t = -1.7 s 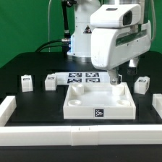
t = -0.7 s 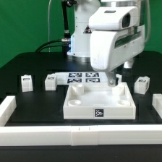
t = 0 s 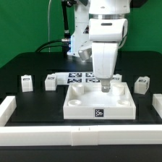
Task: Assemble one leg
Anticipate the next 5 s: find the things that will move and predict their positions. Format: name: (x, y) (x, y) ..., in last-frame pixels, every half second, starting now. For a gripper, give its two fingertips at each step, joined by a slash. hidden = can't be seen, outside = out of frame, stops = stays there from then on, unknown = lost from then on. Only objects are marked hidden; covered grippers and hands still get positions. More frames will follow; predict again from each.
white square tabletop: (99, 101) (99, 101) (99, 101) (98, 103) (96, 104) (101, 106) (115, 108) (124, 110) stops
gripper: (106, 90)/(108, 81) (96, 87)/(97, 78) (94, 97)/(95, 87) (94, 95)/(96, 89) (95, 92)/(95, 91) (96, 94)/(96, 93) (115, 99)/(114, 98) (117, 100)/(117, 98) (118, 105)/(116, 94) (117, 105)/(116, 94) (117, 88)/(118, 80)

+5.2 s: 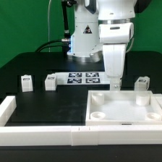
white table leg: (142, 85) (142, 85) (142, 85) (142, 85) (142, 85) (142, 85) (142, 85) (142, 85) (142, 85) (141, 85) (140, 73)
gripper: (117, 88)/(118, 80) (111, 88)/(124, 81) (117, 84)/(140, 81) (128, 82)/(153, 81) (128, 82)/(152, 81) (125, 80)/(148, 80) (127, 78)/(151, 79) (130, 81)/(153, 82) (134, 82)/(150, 82) (137, 82)/(147, 82) (134, 71)/(144, 71)

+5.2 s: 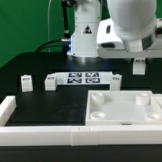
white table leg: (139, 66) (142, 69) (145, 69) (148, 69) (150, 71) (154, 79) (159, 87) (159, 90) (156, 90) (154, 96) (152, 99)
gripper: (134, 63)/(145, 63) (137, 65)/(148, 64) (135, 70)/(147, 69) (143, 63)/(156, 61) (141, 70)/(153, 68) (146, 79)/(160, 77) (154, 84)/outside (153, 91)/outside (147, 88)/outside (144, 93)/(159, 92) (145, 96)/(159, 94)

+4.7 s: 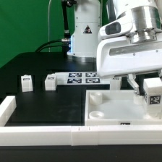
white square tabletop: (122, 109) (122, 108) (122, 109) (122, 109) (122, 109) (122, 109) (122, 109) (122, 109) (124, 110) (125, 110) (126, 110)
white table leg: (153, 98) (152, 100) (151, 100) (151, 100) (151, 100) (151, 100) (151, 100) (150, 100) (151, 100) (153, 100) (156, 101)
gripper: (144, 95)/(158, 93) (143, 98)/(158, 96) (135, 101)/outside (134, 101)/outside (136, 92)/outside (135, 97)/outside (133, 99)/outside (142, 97)/(158, 94) (144, 96)/(159, 97) (151, 94)/outside (150, 92)/outside

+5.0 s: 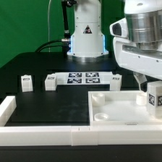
gripper: (150, 92)/outside (142, 97)/outside (141, 101)/outside (149, 99)/outside (151, 97)/outside (154, 97)/outside (150, 95)/outside (143, 99)/outside (143, 104)/outside (151, 102)/outside (152, 100)/outside

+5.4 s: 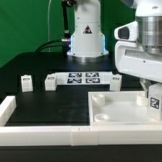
gripper: (154, 99)/outside (152, 97)/outside (145, 100)/outside (146, 103)/outside (153, 103)/outside (153, 101)/outside (155, 100)/outside (156, 98)/outside (145, 99)/outside (146, 104)/outside (151, 105)/outside

